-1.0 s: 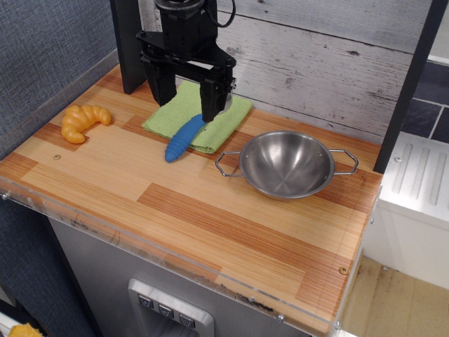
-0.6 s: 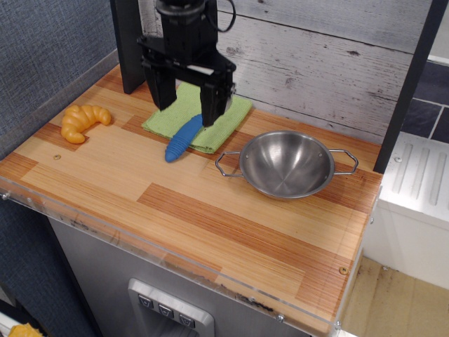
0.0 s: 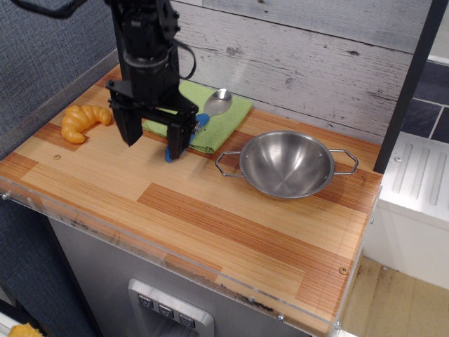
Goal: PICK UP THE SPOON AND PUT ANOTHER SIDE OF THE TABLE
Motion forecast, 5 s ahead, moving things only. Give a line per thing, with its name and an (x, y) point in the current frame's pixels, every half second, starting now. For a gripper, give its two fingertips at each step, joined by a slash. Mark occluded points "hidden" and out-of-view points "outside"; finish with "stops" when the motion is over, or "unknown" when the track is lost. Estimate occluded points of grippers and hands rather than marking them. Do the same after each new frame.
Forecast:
blue-handled metal spoon: (197, 126) (197, 126) (197, 126) (197, 126) (196, 127) (204, 124) (212, 121) (198, 171) (166, 196) (170, 189) (174, 192)
black robot gripper: (130, 145)/(175, 159) (134, 149)/(177, 160) (144, 154)/(185, 166) (151, 156)/(181, 166) (158, 160)/(178, 166) (159, 164)/(183, 171) (161, 167)/(188, 175) (146, 214)/(173, 223) (116, 235)/(141, 244) (122, 225)/(146, 235) (120, 196)/(166, 214)

